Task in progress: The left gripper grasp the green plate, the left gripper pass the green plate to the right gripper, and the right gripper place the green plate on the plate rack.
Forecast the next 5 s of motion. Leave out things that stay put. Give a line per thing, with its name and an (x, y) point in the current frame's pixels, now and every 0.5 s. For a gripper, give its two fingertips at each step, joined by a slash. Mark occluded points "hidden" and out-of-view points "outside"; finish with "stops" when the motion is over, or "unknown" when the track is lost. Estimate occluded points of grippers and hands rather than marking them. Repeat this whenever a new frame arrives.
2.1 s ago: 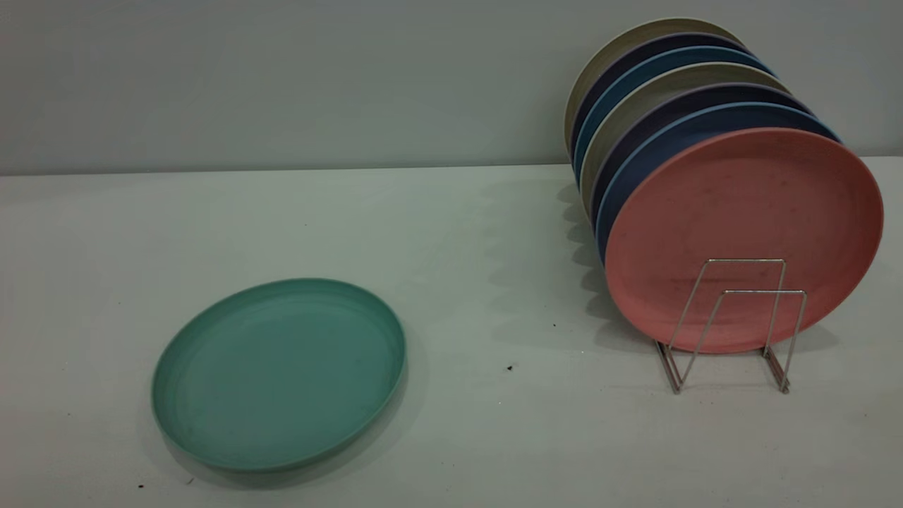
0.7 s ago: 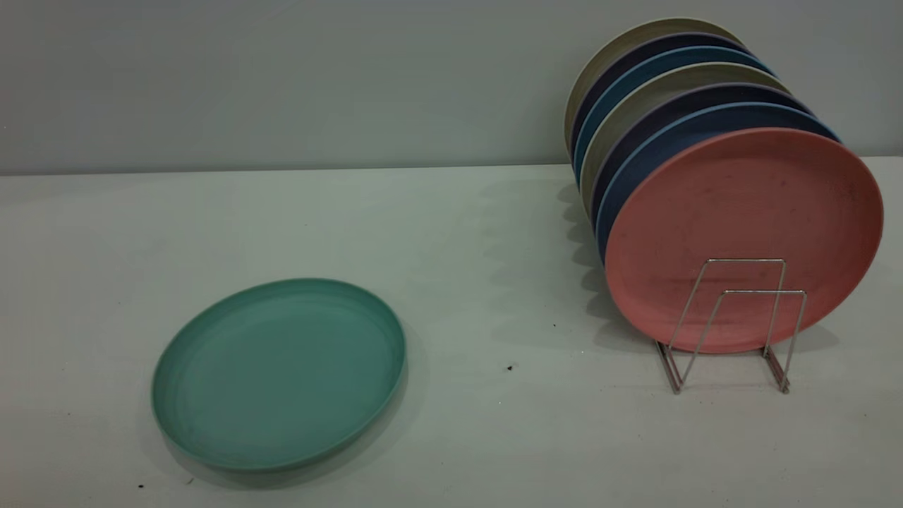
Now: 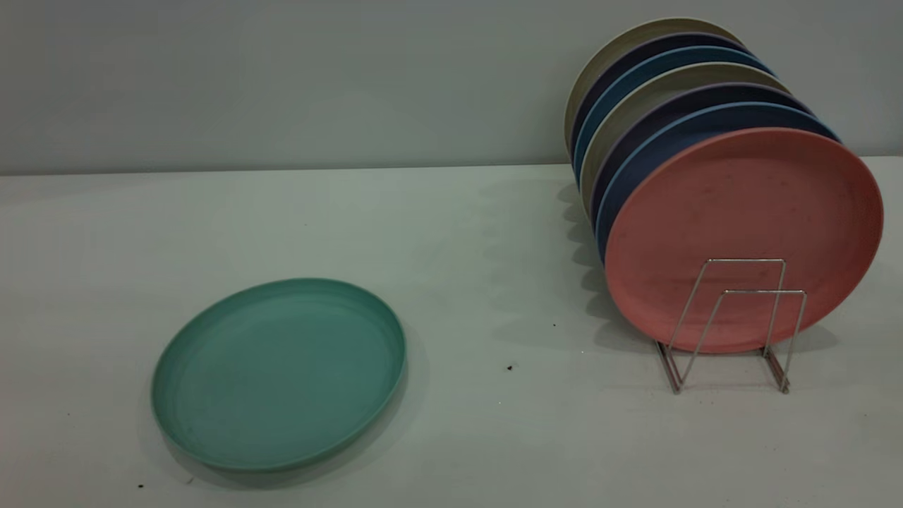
green plate: (279, 374) (279, 374) (279, 374) (279, 374) (279, 374) (279, 368) (279, 347) (278, 326) (288, 302) (296, 294) (334, 280)
robot's left gripper: outside outside (1, 241)/(68, 234) (90, 326)/(143, 310) (144, 362)/(191, 345) (176, 373)/(208, 357) (194, 373)/(196, 372) (197, 281)/(198, 281) (228, 222)/(228, 223) (233, 219)/(233, 220) (256, 215)/(256, 215)
robot's right gripper: outside outside (596, 184)/(649, 175) (558, 218)/(612, 212) (558, 215)/(613, 209) (559, 210)/(614, 205) (559, 208)/(615, 202) (555, 240)/(608, 230) (451, 210)/(494, 197) (390, 233)/(431, 230) (378, 216)/(420, 216)

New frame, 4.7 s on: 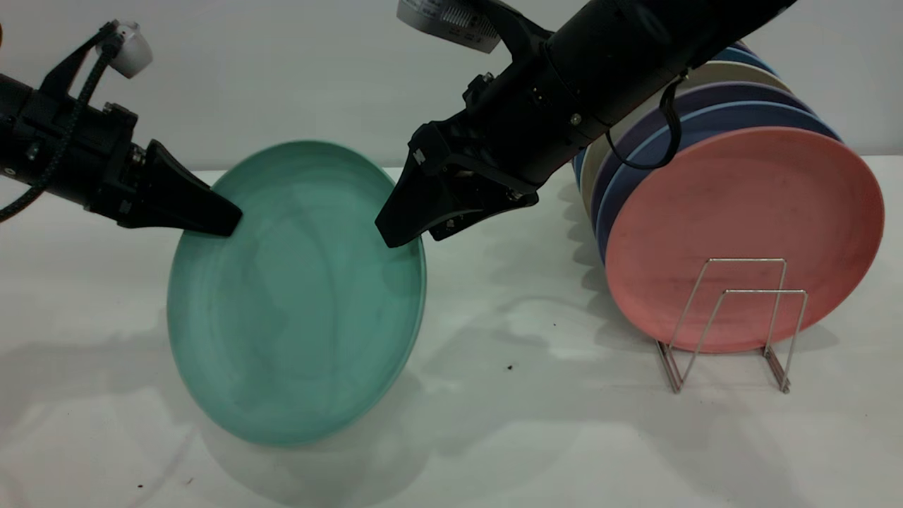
green plate: (296, 294) (353, 273) (349, 266) (345, 258) (397, 253) (464, 248) (580, 206) (708, 155) (762, 130) (757, 126) (756, 146)
robot's left gripper: (233, 219)/(233, 220) (283, 196)/(284, 197) (289, 182)/(290, 183) (285, 179)/(299, 181) (295, 168)/(308, 160) (274, 141)/(286, 130) (211, 123)/(224, 106) stops
robot's right gripper: (389, 232)/(430, 228) (376, 213)/(418, 213) (404, 216)/(419, 215) (406, 218)/(417, 217) (421, 233)/(431, 231) (514, 219)/(522, 215) (604, 114)/(602, 103) (753, 70)/(748, 58) (791, 65)/(787, 53) (784, 55)/(782, 43) (784, 95)/(782, 83)

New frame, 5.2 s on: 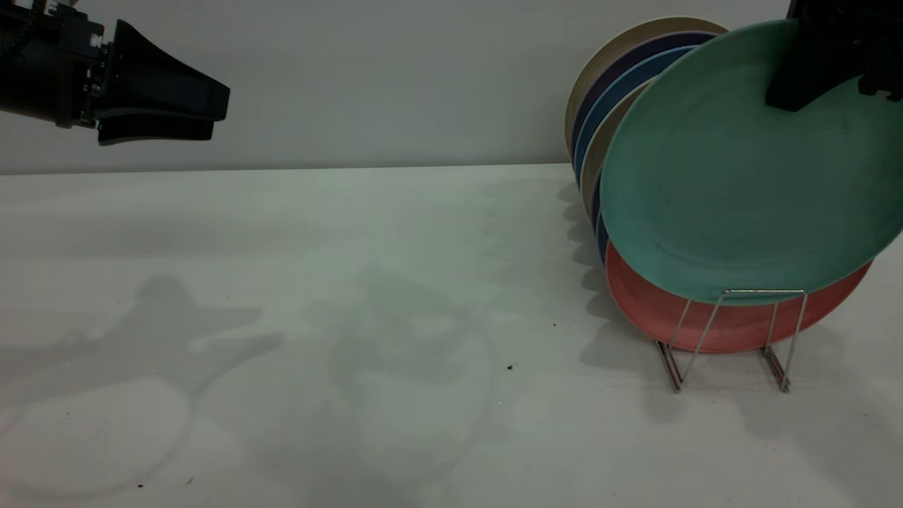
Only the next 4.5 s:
green plate: (758, 162) (761, 170) (761, 256) (761, 270) stops
robot's left gripper: (211, 125)/(224, 105) (211, 125)/(224, 105) (211, 125)/(224, 104) (195, 95)/(204, 60) outside outside outside outside outside outside
robot's right gripper: (782, 100)/(780, 87) (784, 108)/(782, 94) (778, 125)/(775, 90) (859, 20)/outside outside outside outside outside outside outside

